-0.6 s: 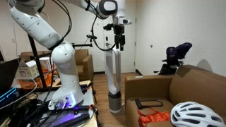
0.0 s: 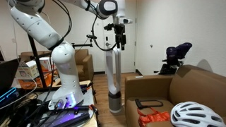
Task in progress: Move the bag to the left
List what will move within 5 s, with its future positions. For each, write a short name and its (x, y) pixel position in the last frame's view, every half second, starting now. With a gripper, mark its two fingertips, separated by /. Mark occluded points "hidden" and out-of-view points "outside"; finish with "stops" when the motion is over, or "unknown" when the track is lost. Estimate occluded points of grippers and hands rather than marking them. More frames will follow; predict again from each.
gripper: (123, 50)/(119, 49) (139, 53)/(134, 51) (146, 68)/(141, 65) (146, 78)/(142, 74) (148, 88)/(144, 82) (148, 101)/(144, 95) (150, 103)/(145, 96) (152, 110)/(148, 103) (156, 118)/(151, 110) (156, 122)/(152, 115) (157, 121)/(154, 117)

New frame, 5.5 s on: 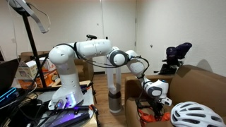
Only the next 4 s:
red printed shopping bag: (155, 119) (156, 115) (153, 110) (149, 104) (146, 101) (145, 104) stops
gripper: (156, 119)/(156, 118) (157, 113)/(157, 113) (155, 100)/(155, 100) (146, 94)/(146, 94) (143, 92)/(143, 92) (141, 95)/(139, 92) (145, 93)/(141, 88) (148, 97)/(144, 91) (149, 102)/(145, 95)

